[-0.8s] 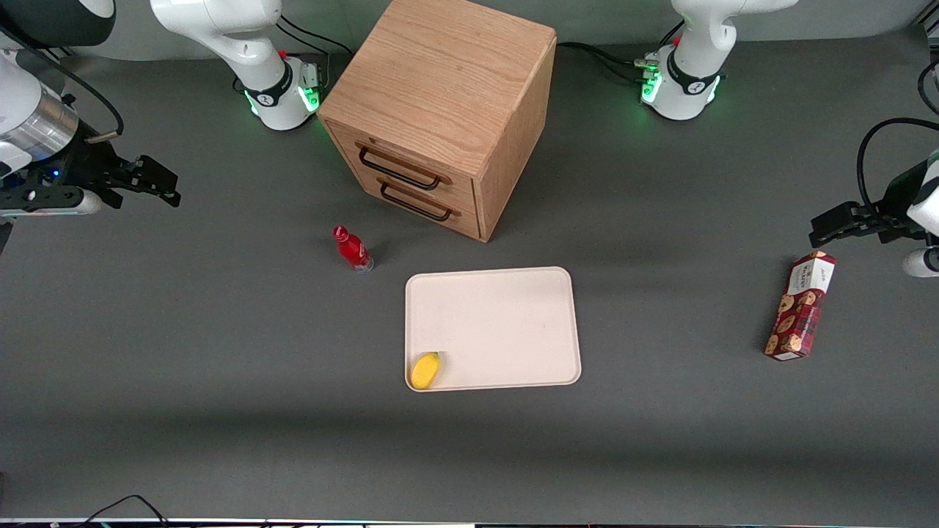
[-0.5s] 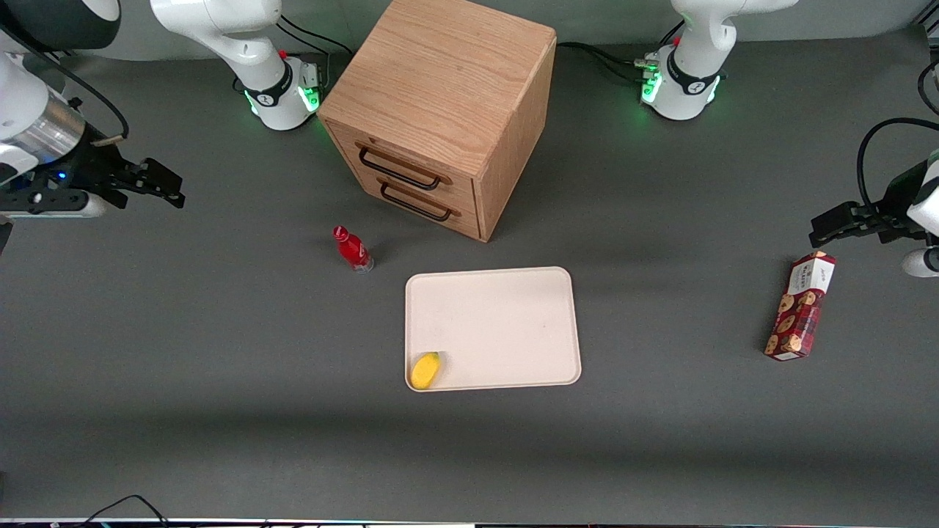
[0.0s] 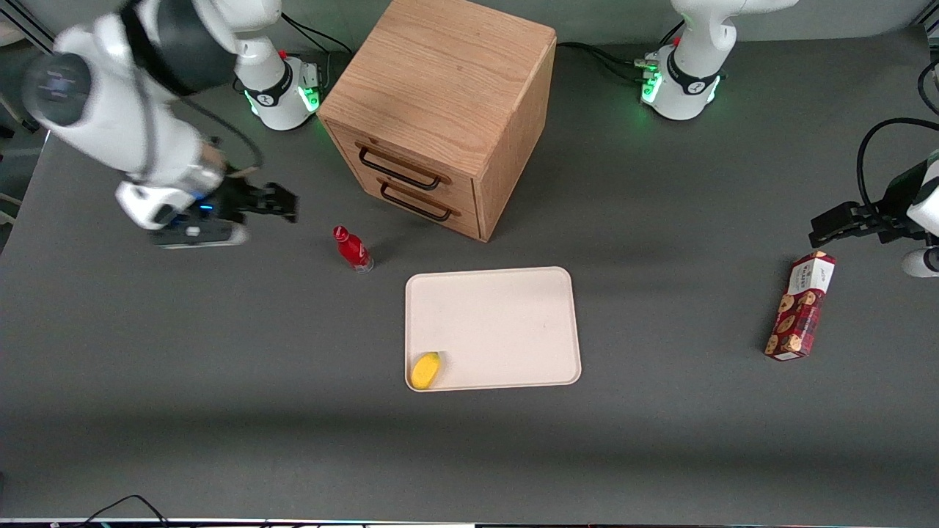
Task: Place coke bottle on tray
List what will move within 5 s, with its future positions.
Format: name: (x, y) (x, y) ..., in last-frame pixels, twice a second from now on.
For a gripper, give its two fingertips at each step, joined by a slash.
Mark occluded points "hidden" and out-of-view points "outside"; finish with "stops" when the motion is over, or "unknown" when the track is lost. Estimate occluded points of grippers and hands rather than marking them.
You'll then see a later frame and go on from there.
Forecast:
red coke bottle: (354, 249) (354, 249) (352, 249) (351, 249) (346, 248) (337, 244) (327, 241) (343, 225) (385, 246) (410, 273) (416, 286)
gripper: (243, 221)/(291, 218) (318, 237)/(361, 236) (321, 233)/(361, 232) (329, 233)/(354, 232) (334, 236)/(347, 236) (333, 241)/(347, 240) (306, 217)/(322, 217) (312, 192)/(329, 193) (378, 215)/(394, 217) (401, 261)/(416, 263) (407, 279)/(421, 281)

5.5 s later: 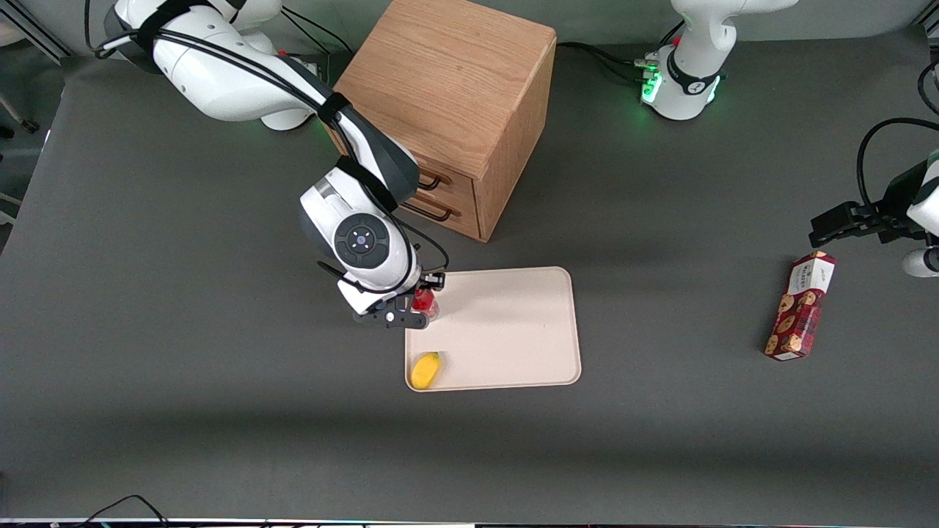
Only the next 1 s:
gripper: (404, 284)/(428, 286) (364, 283)/(413, 283) (219, 261)/(273, 258)

